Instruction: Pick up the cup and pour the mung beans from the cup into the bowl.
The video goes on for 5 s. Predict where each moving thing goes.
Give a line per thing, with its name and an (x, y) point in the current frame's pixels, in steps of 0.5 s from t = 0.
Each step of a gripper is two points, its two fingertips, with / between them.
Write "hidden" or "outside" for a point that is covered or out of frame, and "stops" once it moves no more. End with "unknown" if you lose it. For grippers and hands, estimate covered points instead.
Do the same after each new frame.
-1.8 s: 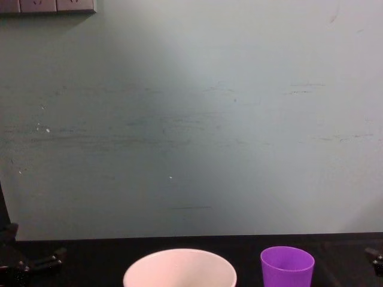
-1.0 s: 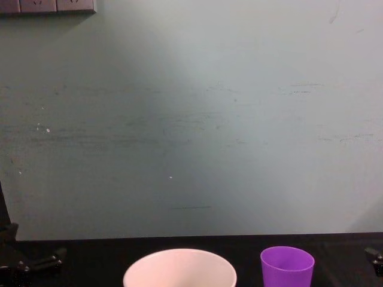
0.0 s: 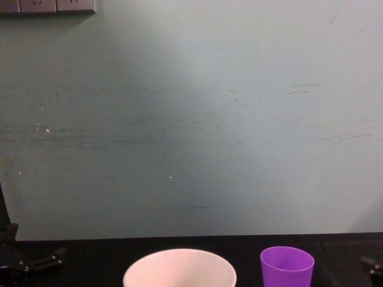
purple plastic cup: (287, 280) (287, 280) (287, 280) (286, 279) (286, 279) (288, 266) (293, 239) (297, 217) stops
robot's right gripper: (363, 263)/outside outside/(362, 262) outside/(323, 266) (261, 283)/(302, 262) (256, 279)/(293, 261) (261, 259)/(291, 246) (268, 205)/(299, 194) stops

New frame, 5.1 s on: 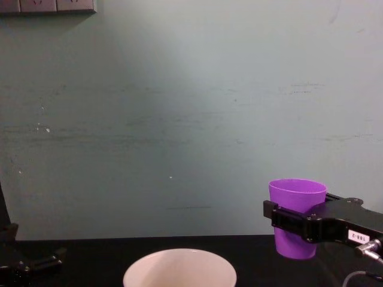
purple plastic cup: (296, 218) (296, 218) (296, 218) (296, 218) (296, 218) (296, 218) (296, 218) (273, 212) (250, 206) (227, 211) (210, 217)
robot's right gripper: (268, 206)/(299, 195) (268, 206)/(299, 195) (268, 206)/(299, 195) (268, 206)/(299, 195) (268, 206)/(299, 195) (268, 206)/(299, 195) (268, 206)/(299, 195) (255, 200)/(285, 182) (227, 216)/(250, 182) (201, 231)/(212, 188) (199, 241)/(201, 196)

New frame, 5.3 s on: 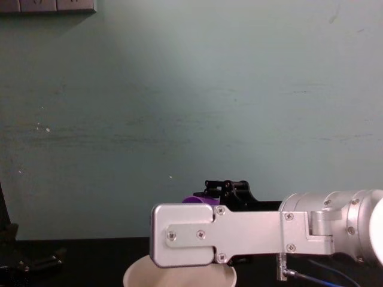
purple plastic cup: (206, 219) (206, 222) (206, 226) (208, 226) (208, 226) (207, 227) (207, 227) (206, 227) (206, 227) stops
mung beans: hidden hidden (198, 242) (198, 245) (198, 246) (197, 247) (195, 247) (196, 247) (194, 248) (192, 249) (191, 249)
robot's right gripper: (199, 244)/(197, 199) (197, 248)/(191, 204) (198, 249)/(189, 206) (200, 249)/(190, 206) (201, 250)/(190, 207) (200, 251)/(189, 209) (200, 251)/(188, 209) (200, 250)/(188, 208) (199, 250)/(186, 208) (198, 249)/(184, 208) (198, 248)/(183, 208)

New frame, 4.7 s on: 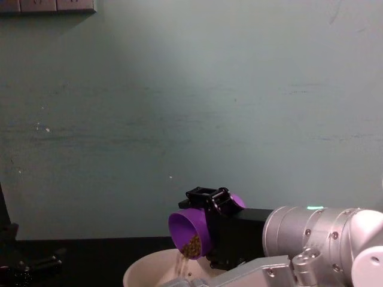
purple plastic cup: (205, 225) (204, 223) (203, 220) (200, 216) (197, 213) (209, 194) (229, 181) (253, 171) (255, 169) (273, 190) (291, 239)
robot's right gripper: (198, 248)/(183, 208) (197, 246)/(182, 206) (199, 241)/(180, 204) (197, 237)/(173, 204) (196, 233)/(169, 204) (199, 221)/(180, 185) (214, 184)/(228, 143) (233, 179)/(259, 149) (232, 180)/(258, 148) (245, 195)/(273, 164) (265, 240)/(297, 219)

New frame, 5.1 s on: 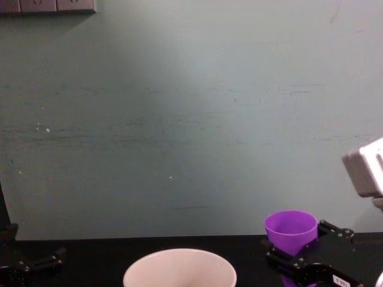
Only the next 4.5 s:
purple plastic cup: (293, 246) (290, 264) (287, 275) (286, 280) stops
robot's right gripper: (266, 243)/(297, 224) (263, 260)/(294, 244) (259, 266)/(292, 250) (255, 257)/(299, 238) (265, 216)/(311, 201) (313, 206)/(361, 194) (331, 248)/(378, 231) stops

